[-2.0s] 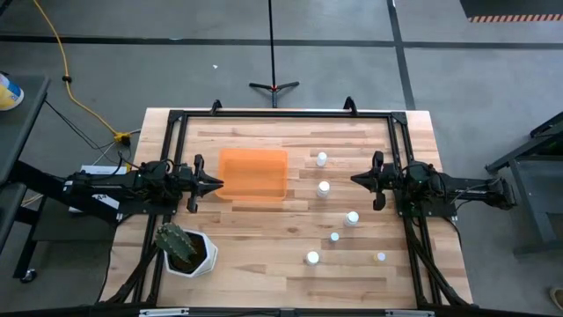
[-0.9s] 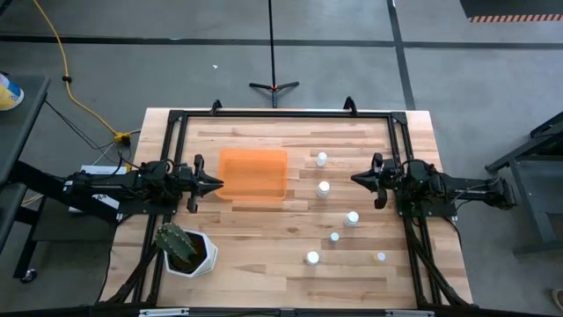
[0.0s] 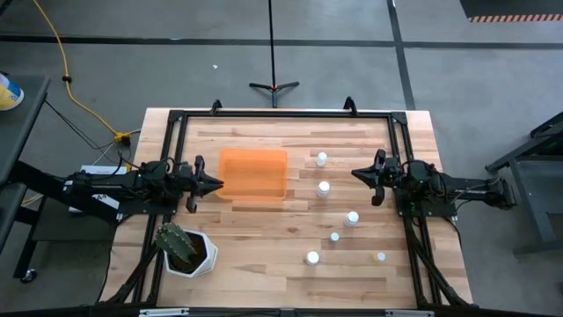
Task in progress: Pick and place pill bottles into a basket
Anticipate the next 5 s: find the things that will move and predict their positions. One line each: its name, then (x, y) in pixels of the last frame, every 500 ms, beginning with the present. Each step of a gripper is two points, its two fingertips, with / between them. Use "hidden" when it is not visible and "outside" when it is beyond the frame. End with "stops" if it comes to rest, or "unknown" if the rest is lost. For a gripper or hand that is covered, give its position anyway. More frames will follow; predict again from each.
right gripper: (352, 171)/(351, 173) (357, 155)/(355, 162) (347, 142)/(341, 153) (335, 131)/(327, 144) (322, 127)/(316, 140) (320, 134)/(312, 148) (326, 144)/(318, 159) (327, 148)/(320, 163) (325, 151)/(318, 165) stops

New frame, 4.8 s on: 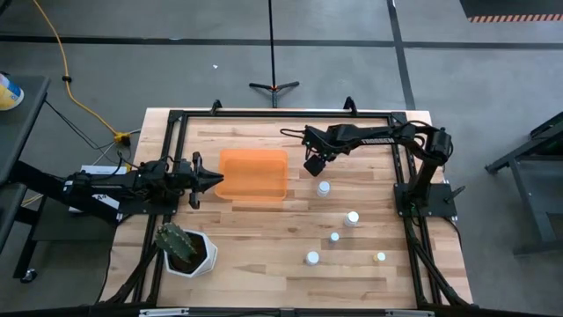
right gripper: (324, 154)/(318, 165) (323, 156)/(318, 163) (322, 156)/(318, 163) (319, 153)/(315, 160) (302, 147)/(297, 154) (284, 150)/(281, 157) (277, 153)/(274, 160) (279, 157)/(277, 165) (280, 159)/(278, 169) (281, 152)/(277, 168) (288, 156)/(286, 172)

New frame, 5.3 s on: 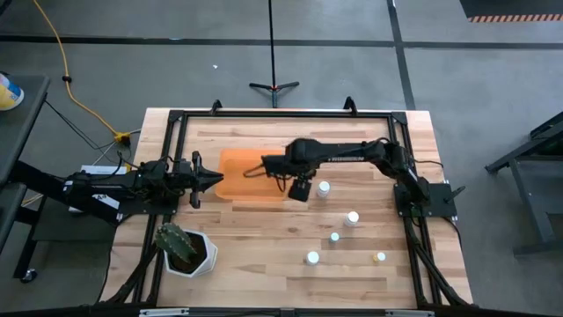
white pill bottle: (323, 189) (323, 189) (323, 189) (323, 189) (323, 189) (323, 189) (319, 188) (302, 182) (286, 175) (275, 173) (278, 176)
right gripper: (298, 170)/(297, 187) (304, 174)/(304, 191) (325, 177)/(328, 193) (324, 180)/(326, 196) (324, 181)/(326, 196) (323, 183)/(325, 195) (320, 183)/(321, 192) (303, 176)/(305, 186) (287, 170)/(288, 180) (277, 167)/(277, 177) (278, 170)/(278, 182)

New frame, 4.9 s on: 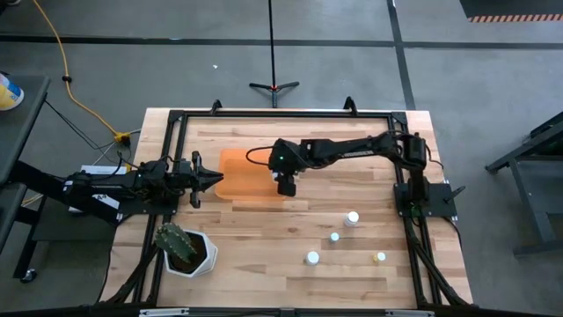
right gripper: (278, 171)/(278, 181) (278, 168)/(278, 184) (294, 163)/(293, 180) (325, 192)/(327, 208) (337, 192)/(342, 207) (344, 210)/(355, 223) (343, 209)/(354, 222) (347, 212)/(356, 225) (348, 214)/(356, 224) (348, 214)/(355, 222) (344, 210)/(351, 218)

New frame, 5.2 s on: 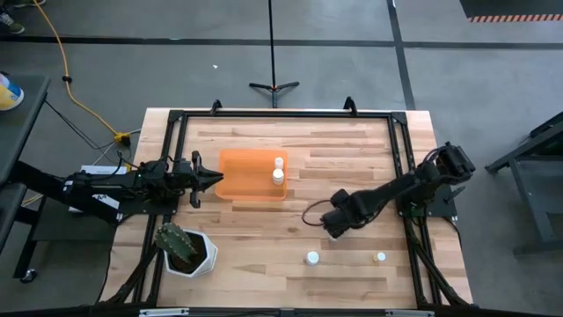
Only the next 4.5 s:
white pill bottle: hidden hidden (273, 174) (274, 184) (276, 188) hidden (276, 189) stops
right gripper: (342, 208)/(349, 217) (297, 177)/(300, 187) (274, 169)/(275, 179) (274, 179)/(276, 190) (276, 182)/(278, 194) (275, 175)/(278, 191) (303, 208)/(309, 224) (318, 225)/(326, 239) (327, 230)/(336, 243) (330, 232)/(337, 243)

